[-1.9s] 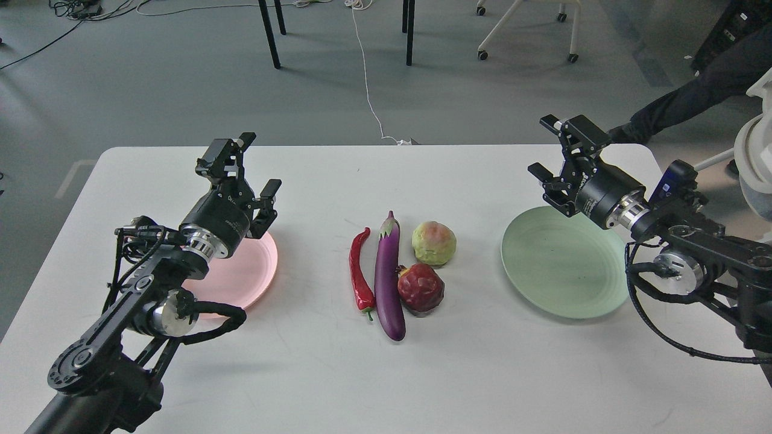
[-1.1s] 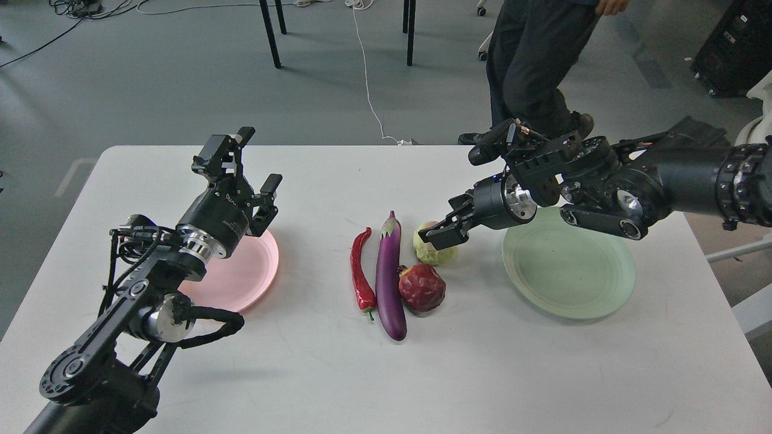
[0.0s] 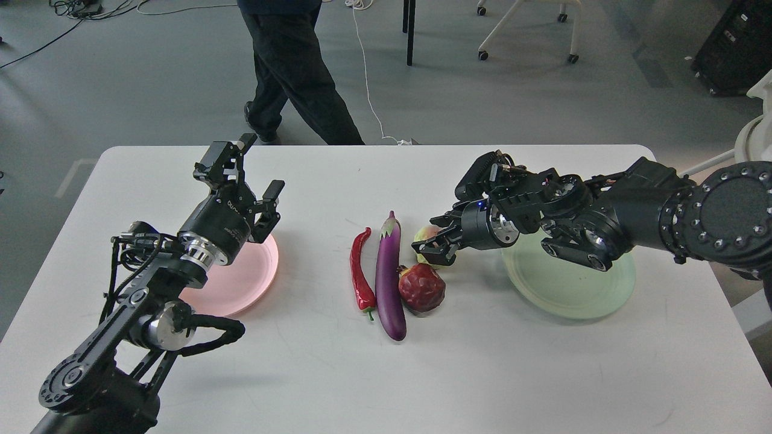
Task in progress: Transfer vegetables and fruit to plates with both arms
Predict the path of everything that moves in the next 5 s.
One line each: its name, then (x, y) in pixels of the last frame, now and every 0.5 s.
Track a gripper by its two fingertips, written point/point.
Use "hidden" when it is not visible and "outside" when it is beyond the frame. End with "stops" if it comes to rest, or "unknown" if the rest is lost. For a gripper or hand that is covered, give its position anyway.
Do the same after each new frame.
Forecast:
green-pink round fruit: (434, 245) (536, 183) (583, 230) hidden hidden hidden hidden hidden (577, 233) stops
dark red pomegranate: (421, 288) (421, 288) (421, 288) (421, 288) (421, 288) (420, 287) (452, 283) (514, 275) (567, 270) (574, 275) (572, 276)
robot's left gripper: (256, 137)/(284, 180) (257, 135)/(285, 178) (265, 138)/(292, 181) (265, 138)/(292, 182) (264, 141)/(290, 184) (262, 141)/(289, 184) (262, 141)/(289, 184) (266, 142)/(292, 185) (265, 140)/(292, 183) (260, 139)/(286, 182) (355, 195)/(341, 216)
robot's right gripper: (421, 242)/(431, 230) (518, 179)/(530, 166) (566, 230)/(585, 214) (545, 206)/(576, 179) (433, 272)/(455, 239) (414, 298)/(427, 273) (431, 269)/(441, 253) (565, 260)/(577, 244) (560, 277)/(587, 248) (525, 107)/(534, 144) (601, 115)/(568, 158)

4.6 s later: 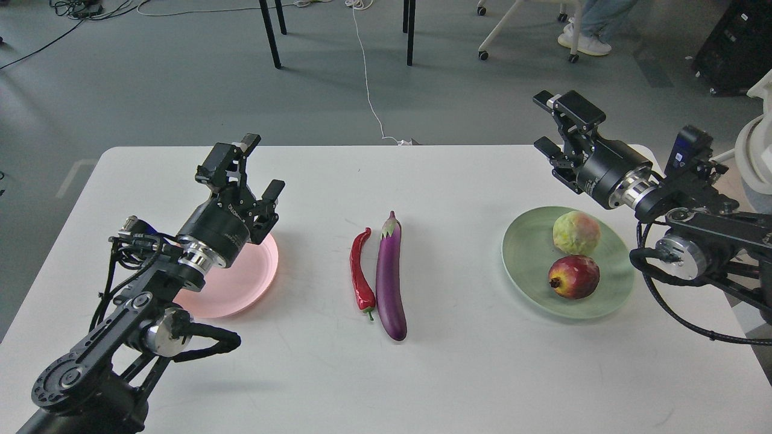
purple eggplant: (390, 277) (390, 277) (390, 277) (390, 277) (390, 277) (393, 277) (411, 261) (255, 227) (201, 246) (196, 253) (191, 259)
robot's left gripper: (260, 139)/(285, 181) (367, 210)/(347, 223) (378, 245)/(342, 224) (414, 267)/(374, 250) (412, 281)/(373, 266) (398, 284)/(390, 282) (414, 269)/(410, 268) (263, 222)/(258, 222) (205, 262)/(187, 260) (207, 255)/(164, 251) (280, 201)/(244, 191)
robot's right gripper: (537, 97)/(537, 139) (605, 116)/(572, 159) (620, 133)/(587, 176) (629, 131)/(595, 174) (627, 136)/(595, 178) (626, 137)/(594, 179) (625, 137)/(593, 180) (621, 138)/(589, 181) stops

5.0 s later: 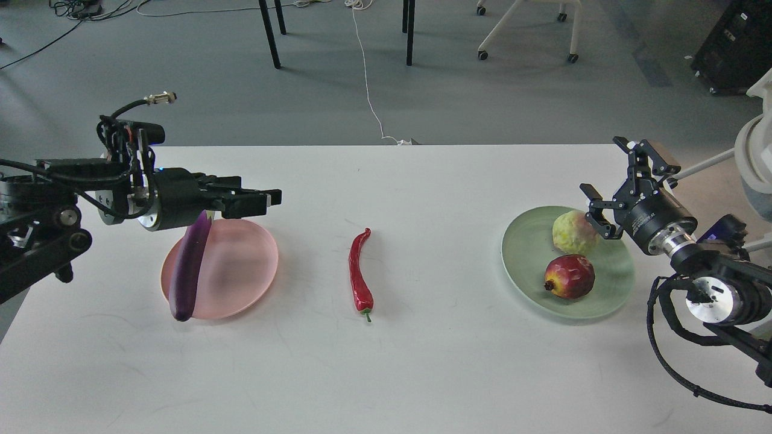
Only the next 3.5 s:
red chili pepper: (361, 274) (361, 274) (361, 274) (358, 274) (323, 239) (237, 249) (238, 260) (238, 260)
robot's left gripper: (277, 201)/(240, 192) (361, 258)/(324, 245) (372, 272)/(336, 262) (359, 271)/(353, 269) (343, 238)/(339, 237) (257, 244)/(223, 237) (295, 167)/(265, 183) (221, 84)/(250, 131)
robot's right gripper: (616, 140)/(584, 182) (617, 142)/(586, 185) (617, 144)/(586, 186) (619, 144)/(587, 186) (617, 147)/(585, 189) (613, 148)/(582, 190) (622, 125)/(589, 169) (603, 114)/(569, 159)

